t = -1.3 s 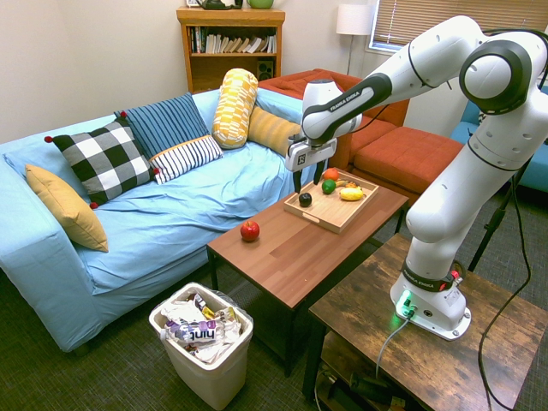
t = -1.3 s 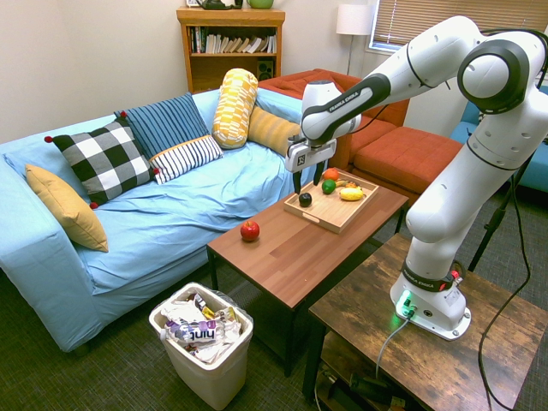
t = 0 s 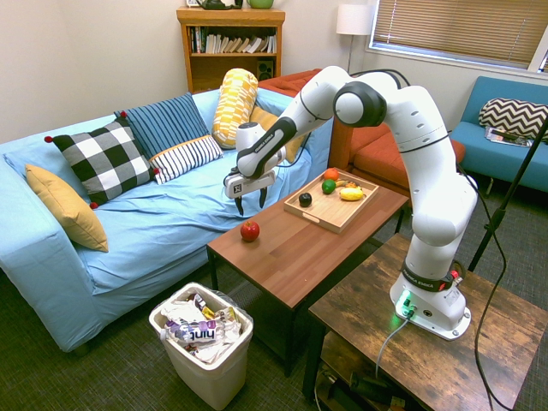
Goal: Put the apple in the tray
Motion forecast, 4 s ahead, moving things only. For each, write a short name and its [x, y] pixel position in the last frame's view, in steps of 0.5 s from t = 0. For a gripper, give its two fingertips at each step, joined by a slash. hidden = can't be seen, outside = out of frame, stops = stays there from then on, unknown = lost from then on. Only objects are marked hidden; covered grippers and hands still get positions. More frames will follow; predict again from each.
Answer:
red apple: [250, 231] [250, 231] [250, 231] [251, 227] [256, 205] [308, 183] [323, 198] [329, 205] [328, 205]
robot gripper: [242, 215]/[261, 207] [241, 227]/[259, 219] [242, 233]/[259, 225] [243, 231]/[259, 223] [247, 208]/[264, 202] [299, 184]/[316, 182] [315, 199]/[331, 197] [321, 207]/[337, 204] [319, 202]/[337, 200]

